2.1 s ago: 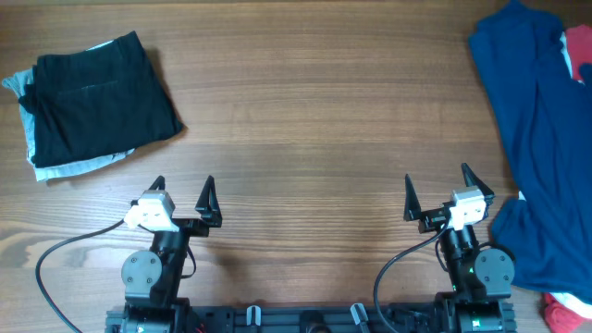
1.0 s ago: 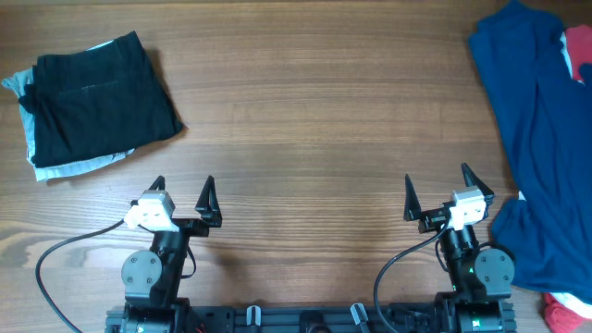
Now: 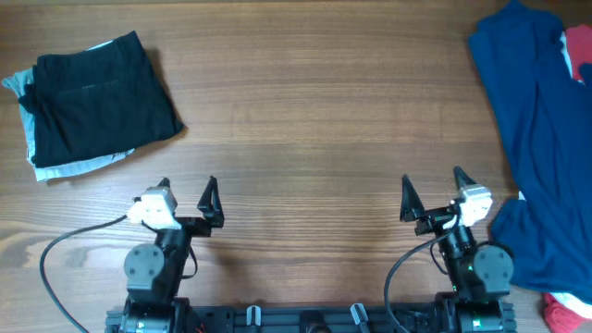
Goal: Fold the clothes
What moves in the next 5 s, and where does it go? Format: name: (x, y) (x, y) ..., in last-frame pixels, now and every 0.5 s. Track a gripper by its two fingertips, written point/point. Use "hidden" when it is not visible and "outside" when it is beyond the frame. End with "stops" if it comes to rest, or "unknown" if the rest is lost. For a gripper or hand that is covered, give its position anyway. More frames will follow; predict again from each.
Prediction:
blue polo shirt: (546, 148) (546, 148) (546, 148) (546, 148) (546, 148) (543, 122) (522, 110) (466, 131) (458, 137) (454, 141) (450, 139)
robot's left gripper: (167, 180)/(212, 179) (170, 170)/(216, 165) (174, 176)/(220, 169) (174, 176)/(220, 169) (174, 176)/(220, 168) (174, 175)/(220, 168) (174, 173)/(220, 166) (174, 172)/(220, 165) (187, 171)/(231, 165) (281, 195)/(319, 193) (346, 204)/(347, 205)
robot's right gripper: (406, 178)/(453, 169) (422, 174)/(471, 173) (440, 180)/(481, 209) (478, 203)/(502, 244) (493, 216)/(514, 251) (501, 242)/(502, 243) (506, 116)/(506, 116) (330, 156)/(336, 155) (399, 114)/(451, 128) (460, 128)/(507, 157) (460, 132)/(508, 162)

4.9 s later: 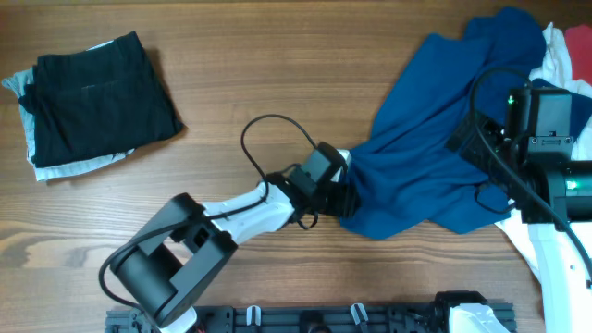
blue polo shirt: (455, 141) (422, 135) (318, 130) (314, 130) (314, 130) (311, 132) (308, 135) (307, 135) (307, 135) (300, 131) (285, 147)
robot's left gripper: (341, 200)/(361, 204) (237, 136)/(237, 136) (214, 185)/(250, 166) (314, 231)/(353, 215) (347, 223)/(375, 207) (318, 213)/(318, 213) (273, 214)/(273, 213) (273, 228)/(276, 225) (277, 235)/(290, 226) (256, 222)/(256, 222) (149, 211)/(149, 211)
robot's right gripper: (460, 129)/(508, 159) (459, 137)/(507, 167) (457, 141)/(506, 170) (457, 143)/(505, 171) (456, 145)/(505, 173) (457, 145)/(507, 173) (449, 144)/(498, 168) (448, 144)/(497, 168) (448, 146)/(497, 170) (448, 146)/(497, 170) (432, 147)/(478, 168)

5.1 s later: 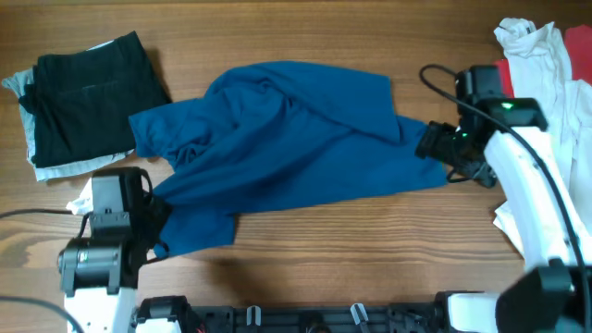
blue polo shirt: (282, 151) (282, 151) (281, 151) (280, 152) (279, 153) (279, 153) (279, 153) (276, 157) (277, 174) (273, 191) (295, 116)
robot's left gripper: (149, 212)/(149, 211) (158, 215)/(158, 215) (158, 215)/(159, 215) (158, 216)/(159, 215) (158, 216)/(159, 216) (158, 216)/(159, 216) (159, 217)/(159, 217) (162, 194)/(163, 193) (92, 129)/(92, 129) (26, 123)/(26, 122) outside
robot's right gripper: (426, 154)/(471, 174) (404, 144)/(445, 155) (410, 175)/(425, 179) (419, 164)/(447, 176) (413, 195)/(435, 214) (416, 193)/(428, 210) (424, 199)/(424, 199) (452, 174)/(452, 174) (532, 154)/(532, 155) outside (499, 16)/(499, 16)

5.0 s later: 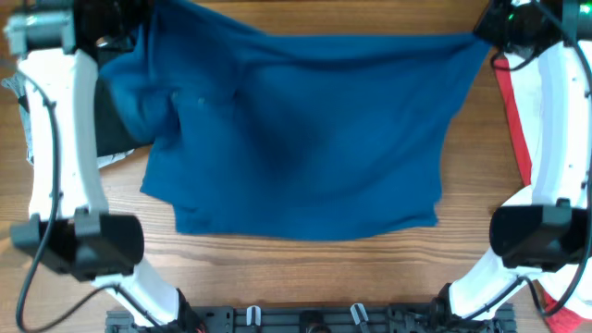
blue polo shirt: (291, 130) (321, 48) (323, 78) (325, 108) (320, 137) (322, 136) (319, 150) stops
folded black garment: (99, 102) (99, 102) (99, 102) (99, 102) (99, 102) (99, 102) (99, 102) (99, 102) (99, 102) (86, 106) (64, 113)
folded light denim garment: (76, 113) (76, 113) (76, 113) (76, 113) (76, 113) (76, 113) (76, 113) (76, 113) (76, 113) (64, 114) (44, 116)
robot's left gripper: outside outside (211, 133)/(211, 133) (199, 190)/(200, 190) (165, 215)/(165, 214) (175, 204)/(175, 204) (189, 218)/(193, 216) (184, 157)/(193, 152) (176, 95)/(178, 94) (113, 127)/(113, 127) (127, 136)/(141, 121)
robot's right gripper: (494, 22)/(494, 22) outside (488, 127)/(488, 127) (510, 186)/(511, 187) (508, 203)/(509, 203) (530, 210)/(531, 211) stops

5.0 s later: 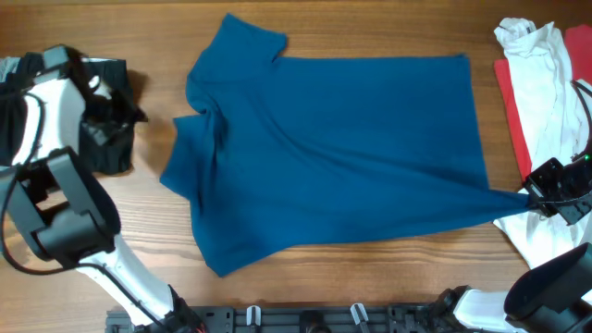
blue polo shirt: (319, 150) (319, 150) (319, 150) (318, 149) (311, 142) (306, 138) (310, 141) stops
robot's left gripper: (131, 136)/(147, 121) (171, 131)/(190, 118) (185, 126)/(185, 126) (189, 143)/(189, 143) (194, 151)/(194, 151) (158, 148)/(158, 148) (179, 181)/(190, 175) (204, 259)/(223, 248) (214, 271)/(228, 257) (217, 261)/(225, 252) (205, 231)/(205, 231)

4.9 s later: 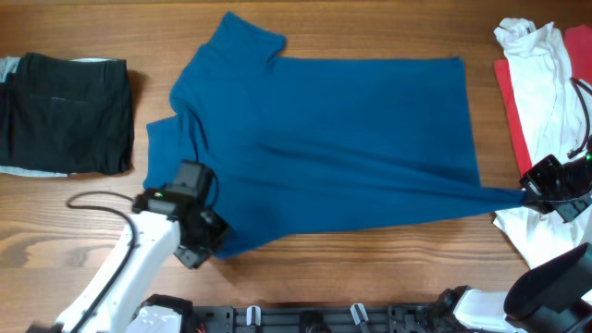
blue polo shirt: (310, 142) (312, 136) (312, 134) (311, 127) (310, 118) (310, 118) (310, 118) (310, 118) (310, 118) (310, 118) (309, 125)
robot's left gripper: (215, 248)/(215, 248) (173, 218)/(173, 218) (172, 204)/(172, 204) (158, 181)/(158, 181) (164, 139)/(164, 139) (179, 127)/(179, 127) (174, 135)/(191, 119) (189, 161)/(207, 147) (179, 166)/(199, 152) (180, 177)/(200, 164) (175, 184)/(195, 171)
robot's right gripper: (524, 202)/(524, 202) (521, 205)/(522, 205) (523, 207)/(524, 207) (523, 189)/(523, 189) (495, 163)/(495, 163) (484, 153)/(484, 153) (469, 135)/(483, 145) (463, 161)/(477, 170) (452, 161)/(461, 167) (435, 179)/(441, 183) (461, 195)/(467, 198)

